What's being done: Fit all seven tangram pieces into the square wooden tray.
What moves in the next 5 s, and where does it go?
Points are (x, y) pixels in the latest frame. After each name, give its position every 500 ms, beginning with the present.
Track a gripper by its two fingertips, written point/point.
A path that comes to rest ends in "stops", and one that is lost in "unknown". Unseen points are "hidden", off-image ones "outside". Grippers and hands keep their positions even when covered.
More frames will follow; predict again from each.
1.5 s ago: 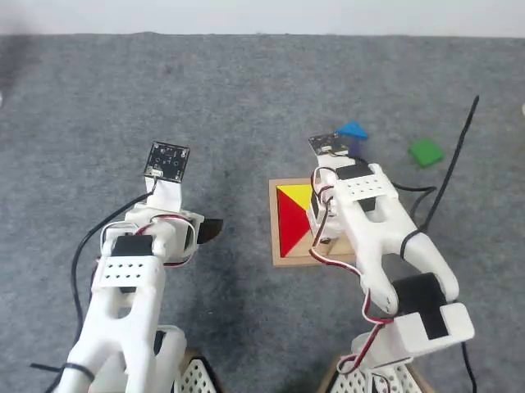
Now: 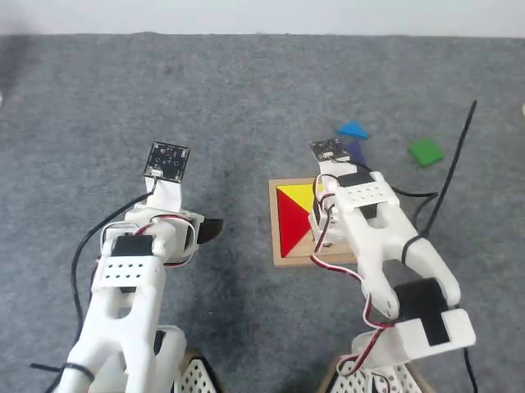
orange parallelogram: (339, 212) (340, 210) (341, 208) (341, 206) (341, 206) (341, 206) (344, 205) stops
small tan triangle: (326, 235) (327, 227) (328, 220) stops
right gripper: (327, 233)/(333, 231) (330, 223)/(336, 222) (332, 214)/(338, 213) (336, 209)/(342, 208) (341, 203)/(347, 202) (330, 207)/(335, 206) (341, 206)/(347, 205) (347, 216)/(353, 215) (345, 219)/(351, 219) (346, 203)/(352, 202) (340, 203)/(346, 202)

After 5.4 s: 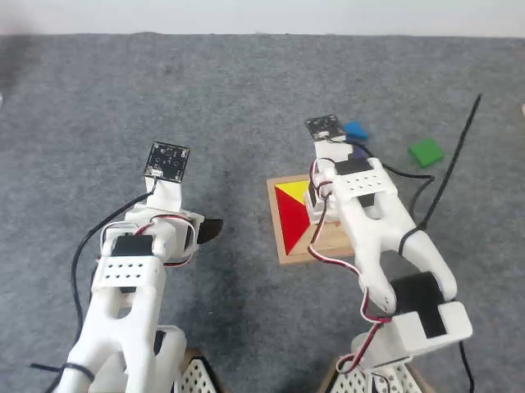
small tan triangle: (328, 218) (328, 218) (327, 220) (326, 221) (326, 221) (326, 221) (325, 232) (326, 235) (326, 234) stops
right gripper: (325, 207)/(331, 205) (325, 208)/(331, 206) (320, 212)/(326, 210) (319, 210)/(325, 208) (321, 207)/(327, 206) (322, 206)/(328, 205) (317, 228)/(322, 226) (342, 205)/(348, 204) (337, 208)/(342, 207) (331, 212)/(337, 211) (327, 215)/(333, 214)

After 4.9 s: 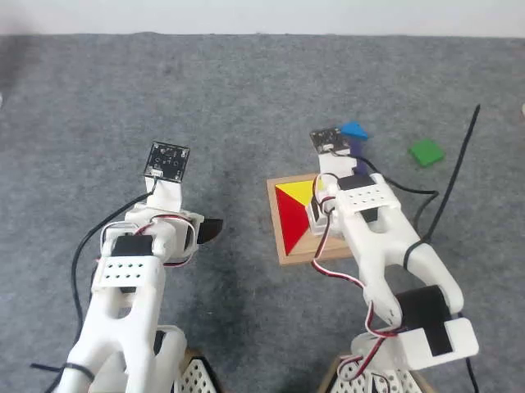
right gripper: (326, 215)/(332, 214) (331, 214)/(337, 213) (334, 209)/(340, 208) (329, 211)/(335, 210) (324, 213)/(330, 212) (320, 213)/(326, 212) (317, 210)/(323, 208) (315, 207)/(321, 205) (314, 204)/(320, 203) (324, 205)/(329, 203) (340, 210)/(345, 208)

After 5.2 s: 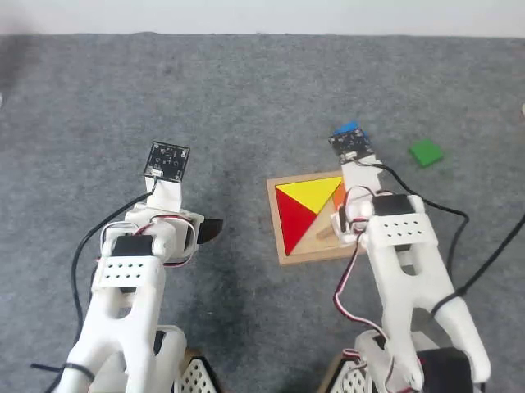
right gripper: (346, 213)/(352, 211) (337, 218)/(342, 216) (333, 209)/(339, 207) (330, 210)/(336, 209) (331, 219)/(337, 217) (333, 228)/(339, 225) (335, 228)/(340, 226) (336, 229)/(342, 227) (338, 230)/(344, 228) (333, 228)/(339, 227) (328, 227)/(333, 225)

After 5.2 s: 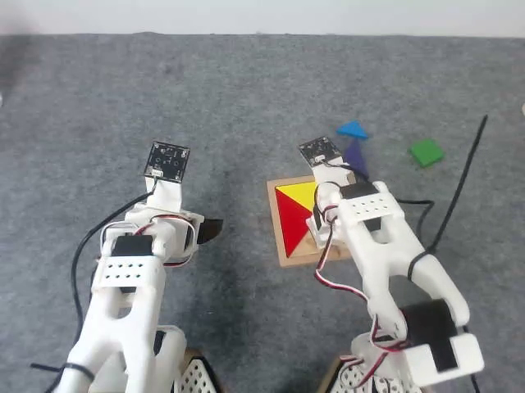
right gripper: (326, 226)/(331, 224) (324, 229)/(330, 227) (322, 232)/(328, 230) (322, 239)/(327, 237) (323, 239)/(329, 237) (324, 235)/(330, 233) (325, 236)/(330, 233) (325, 237)/(331, 234) (330, 227)/(336, 224) (332, 224)/(338, 221) (327, 244)/(333, 241)

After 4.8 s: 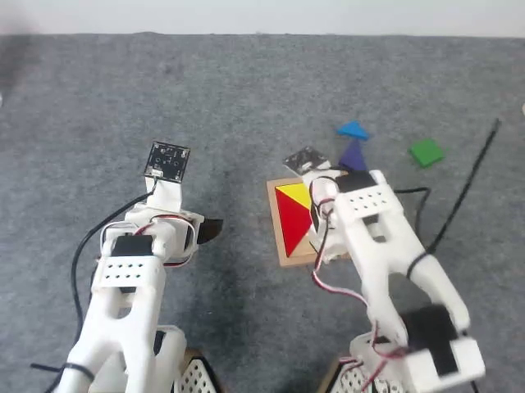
small tan triangle: (327, 243) (325, 242) (317, 227) (317, 223) (317, 223) (317, 223) (303, 238) (303, 238) (303, 239) (303, 240) (318, 233)
right gripper: (325, 244)/(331, 242) (330, 243)/(336, 241) (320, 229)/(325, 227) (318, 212)/(324, 210) (331, 227)/(336, 225) (339, 232)/(345, 230) (323, 235)/(329, 233) (323, 235)/(329, 233) (318, 236)/(323, 234) (314, 236)/(319, 234) (324, 230)/(330, 228)

